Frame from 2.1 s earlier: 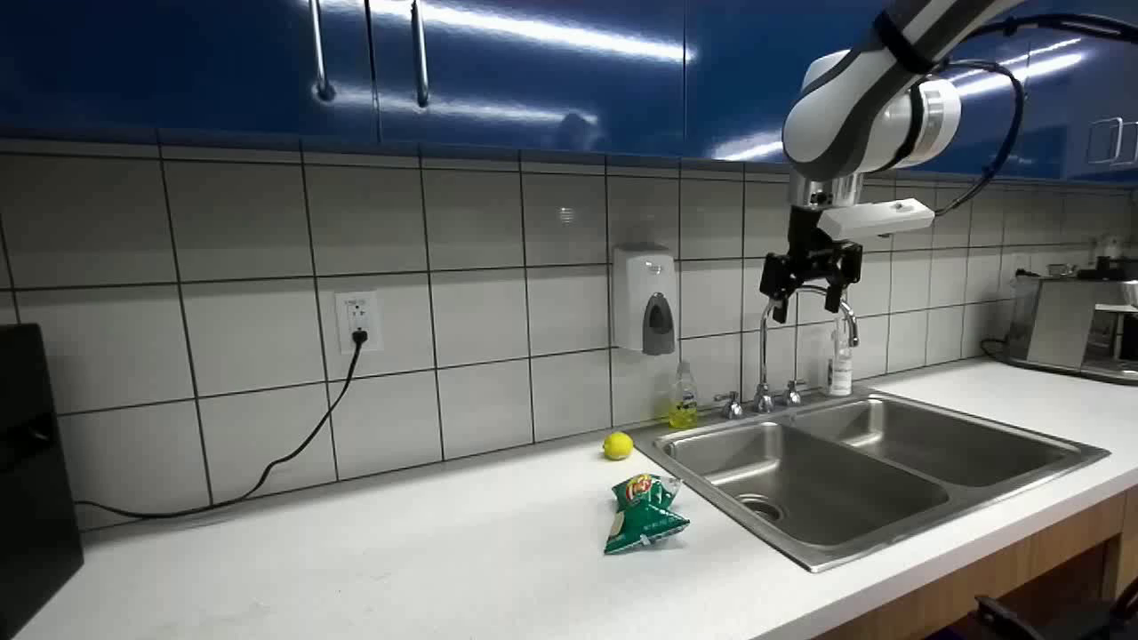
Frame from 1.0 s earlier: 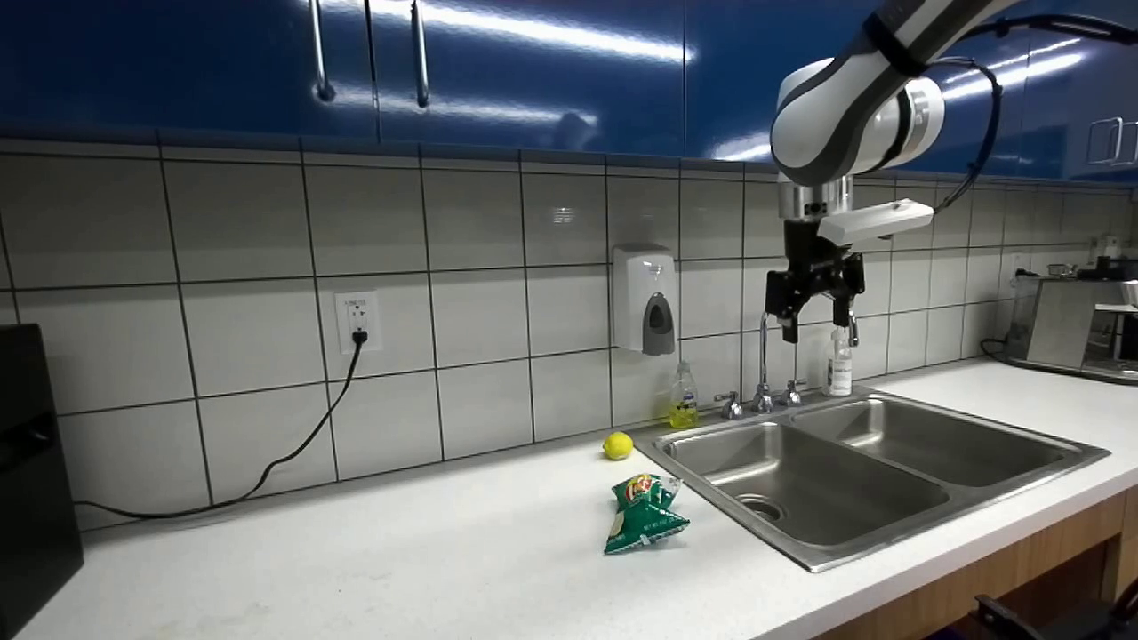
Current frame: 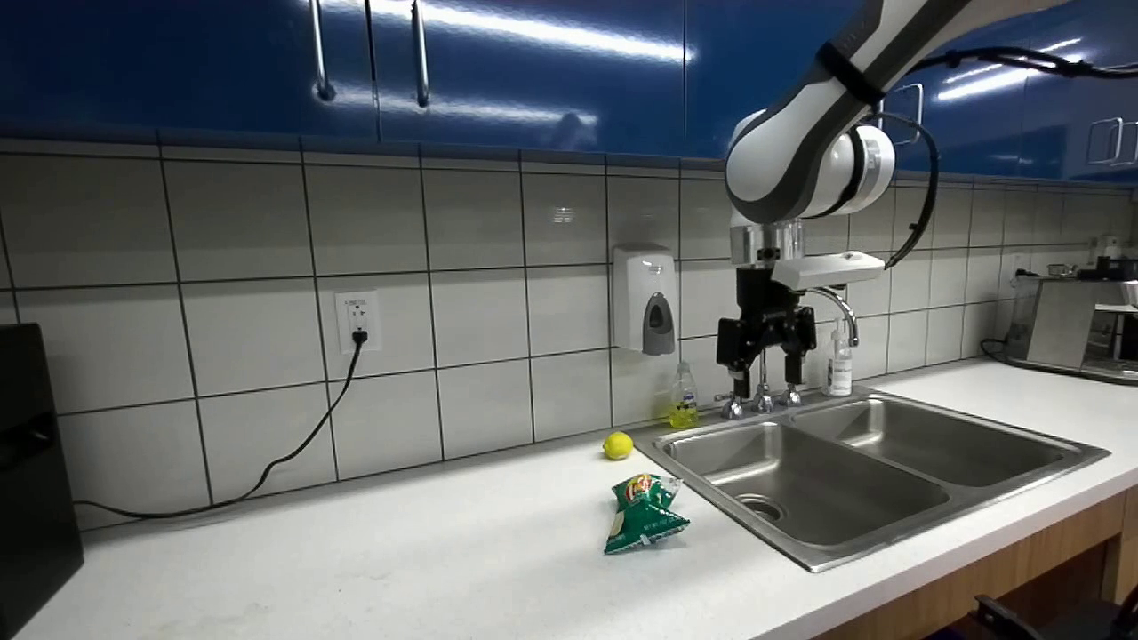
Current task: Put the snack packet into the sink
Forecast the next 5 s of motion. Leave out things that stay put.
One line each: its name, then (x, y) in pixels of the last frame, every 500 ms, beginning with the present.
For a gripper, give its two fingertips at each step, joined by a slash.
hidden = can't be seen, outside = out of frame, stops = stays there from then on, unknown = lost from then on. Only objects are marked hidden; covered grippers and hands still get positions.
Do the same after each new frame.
green snack packet: (645, 514) (645, 514) (645, 514) (645, 514) (645, 514) (645, 514) (649, 515) (653, 515) (653, 509) (654, 502) (652, 480)
gripper: (791, 381)/(747, 396) (748, 419)/(706, 435) (716, 441)/(674, 460) (690, 456)/(644, 475) (675, 468)/(628, 485) (678, 479)/(631, 497) (677, 483)/(630, 502) (667, 496)/(644, 505) (657, 496)/(651, 498) (653, 492)/(652, 493) (648, 475)/(647, 475)

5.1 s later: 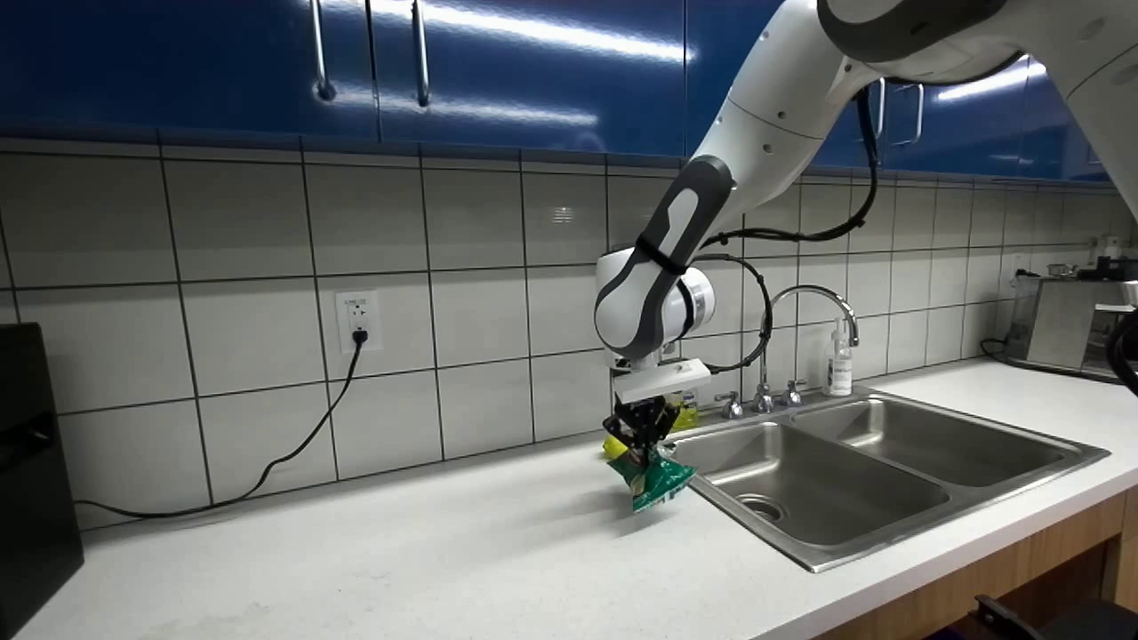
green snack packet: (651, 475) (679, 451) (712, 430) (747, 446) (781, 469) (816, 491) (825, 507) (831, 514) stops
gripper: (647, 465)/(647, 465) (659, 434)/(658, 435) (707, 420)/(706, 420) (764, 411)/(763, 411) (800, 441)/(799, 441) (813, 480)/(812, 480) (821, 498)/(820, 499) (824, 505)/(823, 506) (829, 508)/(824, 508) (838, 494)/(805, 497) (827, 468)/(782, 473)

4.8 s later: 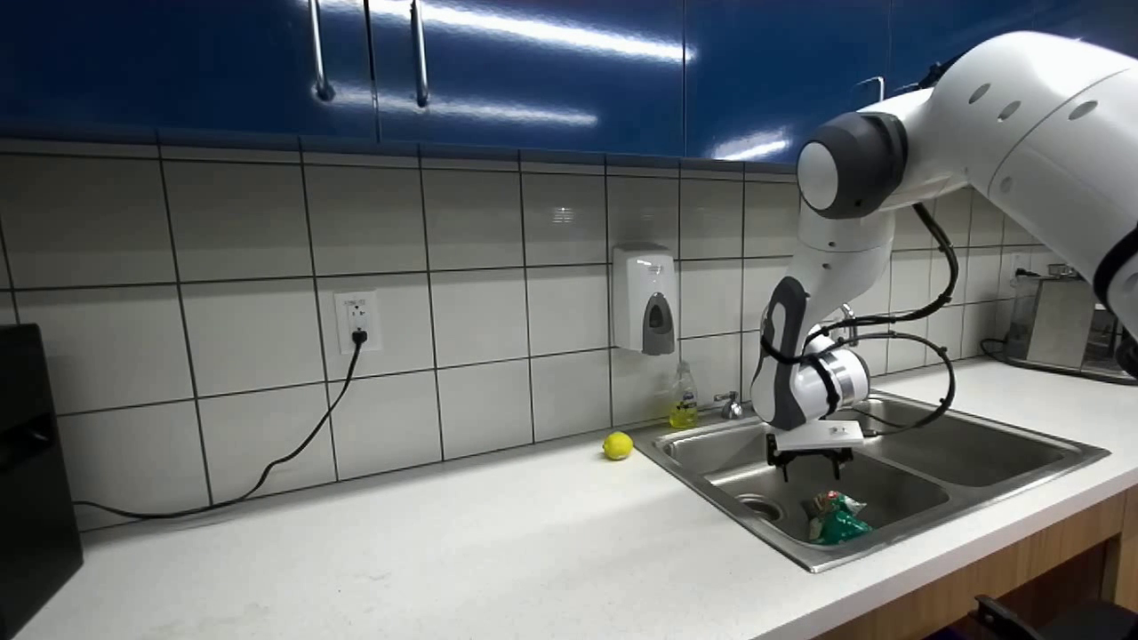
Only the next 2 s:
gripper: (835, 476)/(789, 481) (808, 462)/(765, 468) (814, 453)/(772, 460) (827, 443)/(786, 452) (845, 436)/(804, 449)

